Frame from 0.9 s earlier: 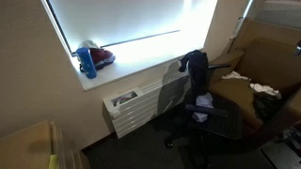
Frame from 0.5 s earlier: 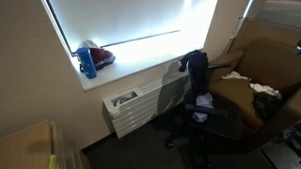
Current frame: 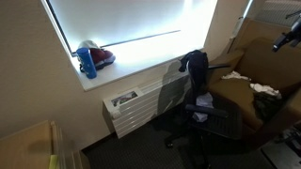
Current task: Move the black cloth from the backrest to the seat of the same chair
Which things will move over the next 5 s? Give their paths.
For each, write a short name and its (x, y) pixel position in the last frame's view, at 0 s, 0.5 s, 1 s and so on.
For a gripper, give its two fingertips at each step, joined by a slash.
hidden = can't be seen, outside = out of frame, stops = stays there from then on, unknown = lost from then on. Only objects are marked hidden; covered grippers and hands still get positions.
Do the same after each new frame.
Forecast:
gripper: (291, 45)/(275, 50) (258, 47)/(243, 52) (251, 45)/(239, 51) (241, 42)/(234, 48) (232, 45)/(226, 51) (212, 54)/(209, 60) (209, 55)/(207, 61) (206, 57)/(204, 63) (204, 57)/(202, 63) (202, 55)/(199, 62) (206, 57)/(205, 60)

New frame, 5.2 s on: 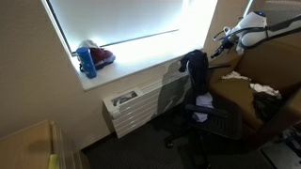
black cloth: (197, 67) (197, 67) (197, 67) (197, 67) (197, 67) (197, 67) (197, 68) (211, 69) (225, 71) (226, 78) (218, 90)
gripper: (212, 56)/(211, 57) (222, 54)/(222, 55) (206, 53)/(204, 57) (203, 54)/(200, 59) (204, 53)/(201, 59) (202, 55)/(200, 58) (203, 58)/(202, 58) (220, 46)/(220, 46) (247, 32)/(246, 33) (256, 35)/(255, 37) (241, 51)/(240, 52)

